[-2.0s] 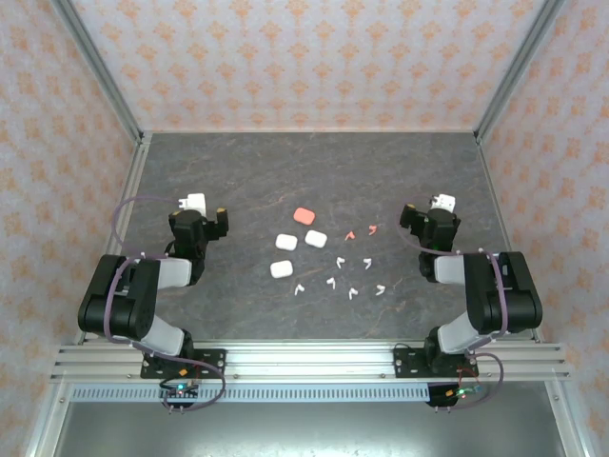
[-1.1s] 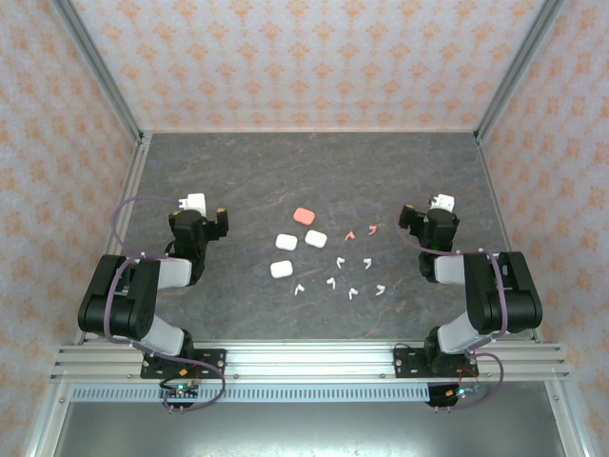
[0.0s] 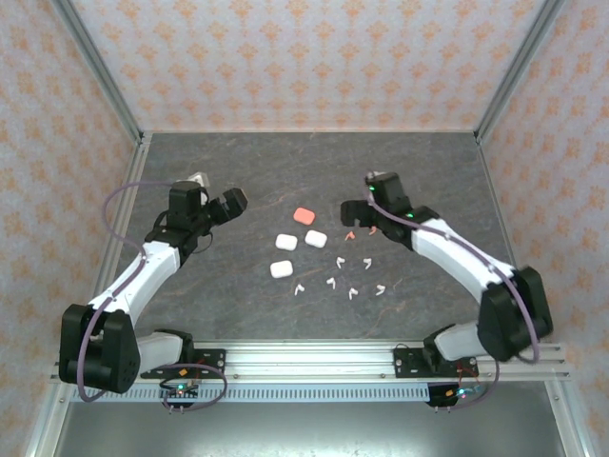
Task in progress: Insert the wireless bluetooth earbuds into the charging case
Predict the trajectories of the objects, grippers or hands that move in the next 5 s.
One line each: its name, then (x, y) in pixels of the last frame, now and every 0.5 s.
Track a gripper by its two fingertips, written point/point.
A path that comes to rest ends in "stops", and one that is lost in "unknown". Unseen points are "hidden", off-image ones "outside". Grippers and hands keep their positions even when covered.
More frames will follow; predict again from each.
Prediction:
pink charging case: (304, 216) (304, 216) (304, 216) (304, 216) hidden hidden (303, 193) (295, 197) stops
robot's left gripper: (213, 209)/(240, 196) (214, 214)/(241, 201) (214, 215)/(241, 202) (214, 216)/(241, 203) (211, 218)/(239, 205) (209, 213)/(238, 201) (233, 197)/(254, 191) (272, 197)/(287, 197) (287, 201)/(296, 201) (293, 202)/(299, 202) (293, 204)/(298, 204)
robot's right gripper: (349, 210)/(382, 209) (299, 217)/(325, 205) (293, 221)/(314, 209) (296, 224)/(312, 213) (300, 226)/(312, 216) (307, 226)/(315, 219) (307, 201)/(316, 191) (298, 205)/(305, 193) stops

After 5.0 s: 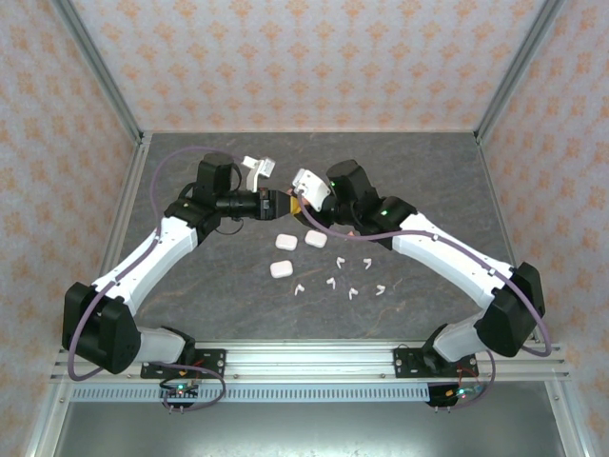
pink charging case: (293, 198) (296, 199) (299, 202) (297, 199) (298, 201) (302, 212) (305, 220) stops
robot's left gripper: (293, 204)/(298, 204) (292, 203)/(295, 203) (292, 205)/(295, 208) (292, 203)/(295, 206) (292, 203)/(295, 206) (291, 216)/(294, 220) (299, 223)/(301, 229) stops
robot's right gripper: (298, 209)/(304, 197) (295, 215)/(309, 193) (307, 210)/(325, 191) (307, 202)/(322, 189) (307, 189)/(323, 177) (351, 179)/(369, 178) (376, 217)/(392, 223) (374, 220)/(386, 224) (369, 225)/(379, 228) (370, 227)/(378, 230) (369, 224)/(374, 225)

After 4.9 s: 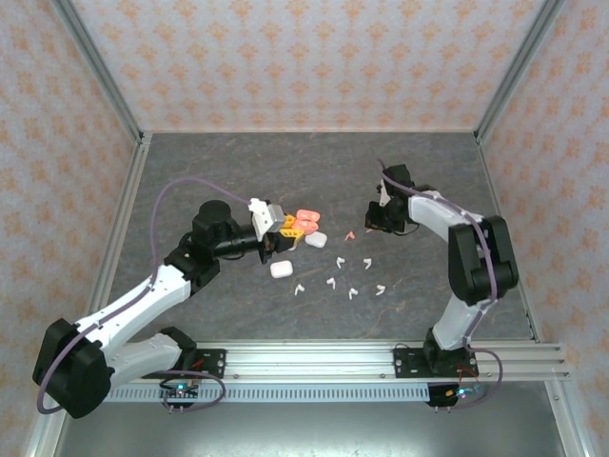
pink charging case: (306, 222) (309, 213) (311, 209) (312, 211) (312, 211) (313, 213) (314, 215) (314, 216) (312, 213) (307, 215) (304, 216)
pink earbud: (370, 228) (354, 216) (337, 205) (326, 203) (323, 206) (321, 209) (320, 213) (319, 216) (317, 215) (313, 217) (310, 218)
robot's left gripper: (301, 225)/(302, 231) (303, 215)/(305, 220) (307, 213)/(309, 218) (307, 215)/(309, 220) (307, 215)/(309, 220) (308, 216)/(310, 221) (308, 218)/(310, 223) (309, 219)/(310, 224) (308, 217)/(309, 222) (302, 218)/(304, 223) (299, 220)/(301, 225)
robot's right gripper: (369, 225)/(374, 226) (359, 203)/(364, 202) (337, 202)/(342, 198) (327, 201)/(332, 197) (325, 204)/(329, 201) (323, 210)/(327, 206) (323, 214)/(326, 210) (321, 218)/(326, 212) (322, 208)/(337, 195) (352, 192)/(368, 193) (348, 227)/(361, 229)

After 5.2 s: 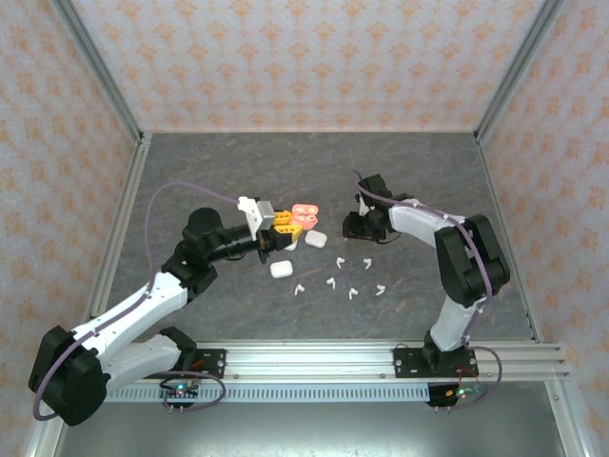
pink earbud: (350, 235) (350, 235) (349, 235) (344, 223) (337, 201) (315, 207) (309, 210) stops
robot's right gripper: (348, 233)/(360, 234) (346, 232)/(356, 233) (349, 233)/(353, 233) (353, 218)/(357, 218) (347, 192)/(351, 191) (317, 205)/(321, 203) (312, 207)/(315, 205) (306, 211)/(310, 207) (307, 202)/(326, 187) (317, 207)/(337, 196) (309, 210)/(322, 200)

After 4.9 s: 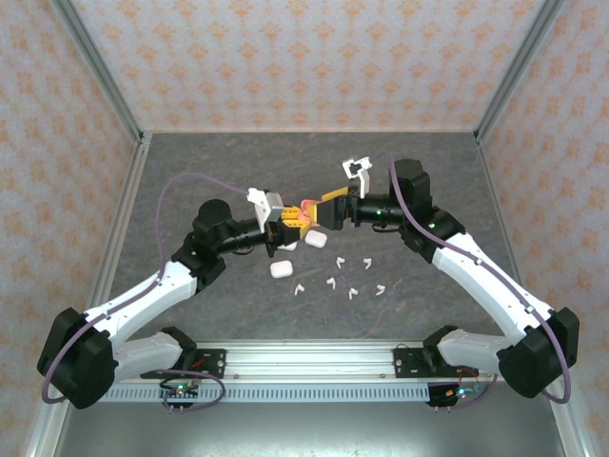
pink charging case: (310, 212) (310, 213) (312, 214) (312, 215) (310, 217) (311, 208) (298, 202) (294, 207) (293, 213) stops
robot's left gripper: (307, 217)/(309, 221) (307, 217)/(309, 221) (308, 217)/(310, 222) (308, 218)/(310, 222) (307, 216)/(309, 221) (305, 208)/(308, 212) (292, 201)/(295, 202) (292, 213)/(296, 212) (288, 217)/(295, 215) (272, 214)/(284, 211) (237, 201)/(253, 199)
robot's right gripper: (309, 210)/(323, 200) (310, 211)/(321, 202) (312, 211)/(321, 203) (315, 211)/(322, 204) (316, 218)/(323, 210) (329, 202)/(346, 194) (343, 191)/(373, 190) (347, 191)/(378, 192) (347, 202)/(380, 202) (346, 217)/(381, 209) (319, 242)/(341, 226)

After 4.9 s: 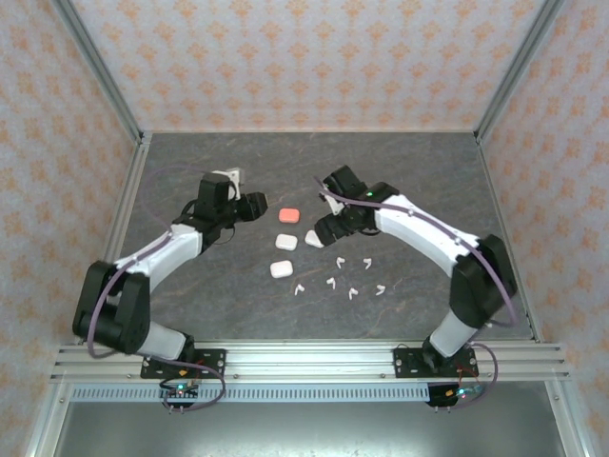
white charging case: (316, 239) (316, 239) hidden (313, 222) (308, 200) stops
robot's left gripper: (251, 202)/(265, 200) (214, 202)/(236, 198) (211, 206)/(233, 201) (218, 202)/(239, 199) (260, 176)/(273, 179) (292, 190)/(302, 194) (304, 198)/(310, 200) (306, 198)/(309, 199) (302, 197)/(305, 200) (306, 199)/(308, 202) (307, 200)/(309, 204)
robot's right gripper: (326, 234)/(352, 220) (313, 246)/(330, 229) (313, 248)/(324, 237) (316, 238)/(325, 228) (310, 207)/(319, 194) (311, 205)/(318, 191) (310, 206)/(317, 192) (309, 209)/(321, 189) (326, 211)/(342, 194) (320, 200)/(334, 189) (319, 188)/(333, 179)

